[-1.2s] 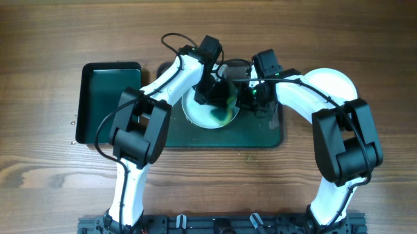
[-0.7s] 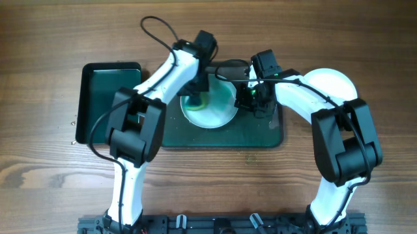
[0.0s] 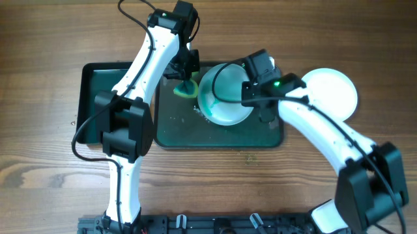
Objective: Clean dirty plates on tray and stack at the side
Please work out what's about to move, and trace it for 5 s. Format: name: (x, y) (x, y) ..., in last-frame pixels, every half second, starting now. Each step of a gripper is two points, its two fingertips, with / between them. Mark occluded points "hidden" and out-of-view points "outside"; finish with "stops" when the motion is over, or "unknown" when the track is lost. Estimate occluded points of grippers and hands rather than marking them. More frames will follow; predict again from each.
white plate: (225, 94) (261, 76) (273, 66) (261, 85) (294, 94) (334, 93) (326, 96) stops
green and yellow sponge: (186, 86) (187, 86) (187, 86) (187, 86) (188, 86) (179, 83) (144, 80) (120, 96) stops
robot's left gripper: (187, 79)/(187, 79) (188, 77)/(188, 77) (188, 77)/(188, 77) (188, 77)/(189, 77) (190, 78)/(191, 78) (190, 78)/(191, 78) (135, 66)/(135, 66) (113, 95)/(128, 92) (88, 69)/(125, 66) (83, 65)/(122, 62) (83, 65)/(122, 62)
robot's right gripper: (256, 93)/(257, 93) (287, 77)/(287, 77) (290, 65)/(290, 65) (274, 87)/(274, 87) (350, 100)/(351, 100) (356, 102)/(365, 111) (299, 84)/(315, 92) (294, 88)/(313, 94) (302, 73)/(330, 78) (329, 81)/(373, 80) (320, 80)/(364, 74)

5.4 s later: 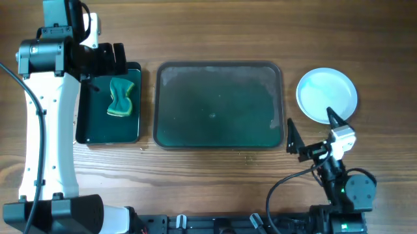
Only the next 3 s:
robot's left gripper: (83, 65)/(122, 62) (83, 65)/(122, 62) (83, 65)/(122, 62) (80, 93)/(122, 89) (101, 123)/(136, 121) (104, 126)/(139, 124) (104, 126)/(139, 124)
robot's right gripper: (291, 118)/(328, 108) (288, 124)/(322, 116) stops

